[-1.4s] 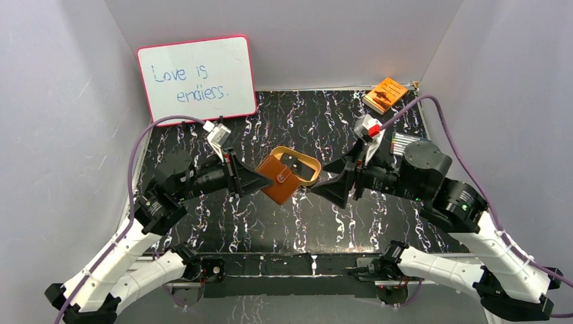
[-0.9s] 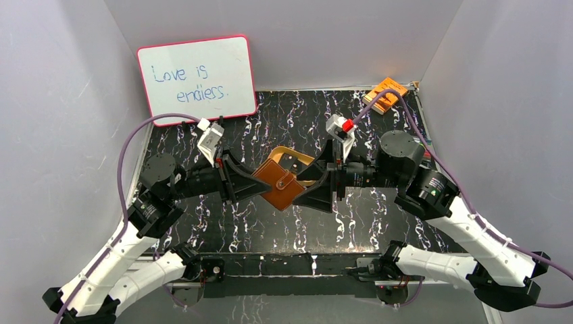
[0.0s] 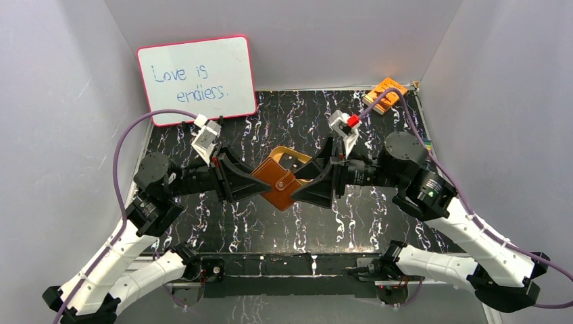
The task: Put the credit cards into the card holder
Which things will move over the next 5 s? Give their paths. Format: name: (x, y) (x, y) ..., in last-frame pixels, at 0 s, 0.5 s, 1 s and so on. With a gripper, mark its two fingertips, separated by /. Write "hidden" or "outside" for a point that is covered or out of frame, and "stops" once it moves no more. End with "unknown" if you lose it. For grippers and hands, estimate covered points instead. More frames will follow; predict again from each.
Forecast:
brown leather card holder: (278, 184) (275, 178) (272, 171) (272, 164) (274, 158) (274, 156) (274, 157) (274, 157) (275, 158) (277, 160) (280, 163)
robot's left gripper: (272, 181)/(272, 185) (272, 181)/(272, 185) (271, 176)/(271, 186) (262, 161)/(261, 171) (272, 152)/(271, 161) (276, 153)/(275, 161) stops
robot's right gripper: (290, 193)/(292, 174) (282, 193)/(284, 182) (278, 190)/(277, 187) (280, 168)/(280, 165) (278, 166)/(278, 163) (277, 166)/(277, 164) (277, 166)/(277, 164) (277, 166)/(277, 164) (277, 167)/(277, 164) (278, 170)/(279, 168) (281, 172)/(281, 170)

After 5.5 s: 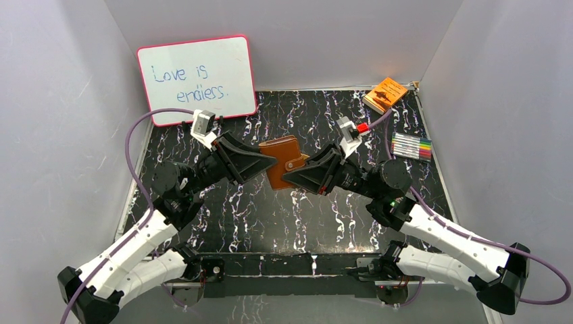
brown leather card holder: (283, 163) (284, 162) (272, 176) (262, 188) (271, 190) (276, 193) (277, 198) (278, 204) stops
robot's left gripper: (279, 154)/(277, 158) (278, 154)/(278, 156) (263, 158)/(266, 158) (259, 182)/(262, 180) (273, 181)/(275, 180) (271, 198)/(273, 196) (277, 193)/(278, 191) (275, 198)/(277, 197) stops
robot's right gripper: (282, 172)/(282, 169) (281, 175)/(282, 166) (323, 176)/(342, 165) (322, 179)/(348, 175) (332, 175)/(359, 172) (327, 181)/(353, 177) (319, 185)/(344, 181) stops

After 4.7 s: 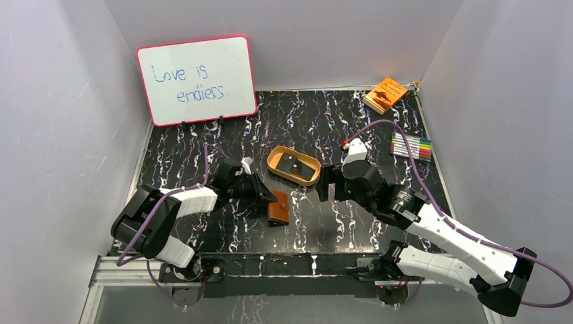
robot's left gripper: (274, 201)/(277, 199) (271, 202)/(275, 200) (268, 204)/(273, 201) (266, 205)/(273, 201) (256, 206)/(266, 202) (265, 213)/(276, 211) (263, 212)/(274, 210) (275, 224)/(284, 224) (271, 230)/(278, 230) (271, 220)/(278, 220) (273, 213)/(280, 213)

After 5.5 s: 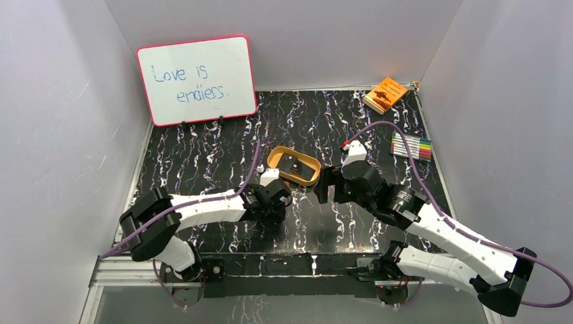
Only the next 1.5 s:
robot's left gripper: (268, 213)/(281, 213) (257, 194)/(283, 188) (241, 162)/(270, 158) (207, 79)/(239, 71)
robot's right gripper: (315, 188)/(339, 184) (320, 170)/(346, 173) (310, 122)/(340, 122) (332, 69)/(369, 66)

